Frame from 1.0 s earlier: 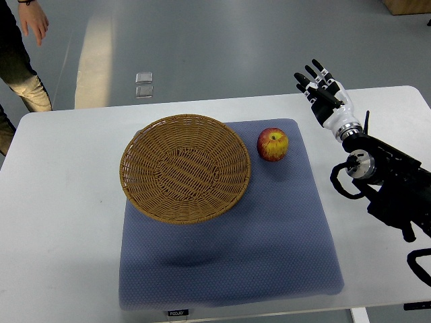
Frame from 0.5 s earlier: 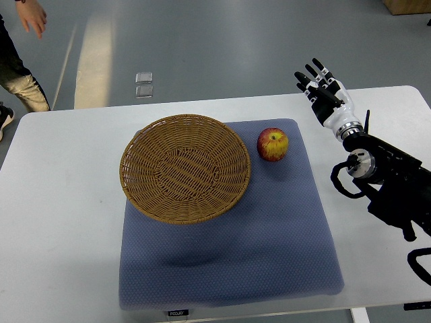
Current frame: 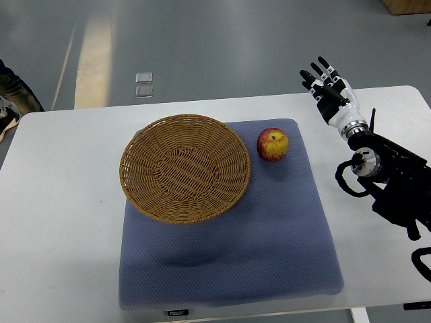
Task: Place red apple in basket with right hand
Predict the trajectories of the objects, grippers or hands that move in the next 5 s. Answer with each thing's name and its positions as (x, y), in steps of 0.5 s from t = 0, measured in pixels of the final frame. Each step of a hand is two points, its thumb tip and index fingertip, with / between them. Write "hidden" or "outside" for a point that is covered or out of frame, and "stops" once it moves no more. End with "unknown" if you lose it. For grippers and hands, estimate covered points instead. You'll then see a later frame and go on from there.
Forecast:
red apple: (273, 145) (273, 145) (273, 145) (273, 145) (273, 145) (273, 145) (273, 145) (272, 145) (272, 135) (262, 96) (213, 120)
white and black robot hand: (302, 73)/(320, 59) (300, 71)/(318, 57) (306, 46)/(325, 21) (277, 71)/(263, 9) (274, 155)/(236, 116) (281, 158)/(247, 123) (283, 159)/(252, 128) (280, 158)/(255, 132) (280, 148)/(257, 123) (269, 110)/(246, 83) (224, 133)/(195, 107)

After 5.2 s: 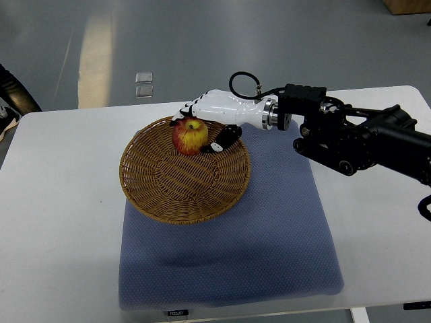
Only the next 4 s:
red apple: (190, 137) (185, 158) (186, 163) (187, 167) stops
white and black robot hand: (202, 149)/(171, 124) (197, 171)/(166, 146) (201, 154)/(167, 122) (206, 137)/(169, 99) (232, 96)/(218, 59) (264, 49)/(279, 15) (274, 52)/(294, 24) (279, 66)/(298, 46) (281, 75)/(301, 59)

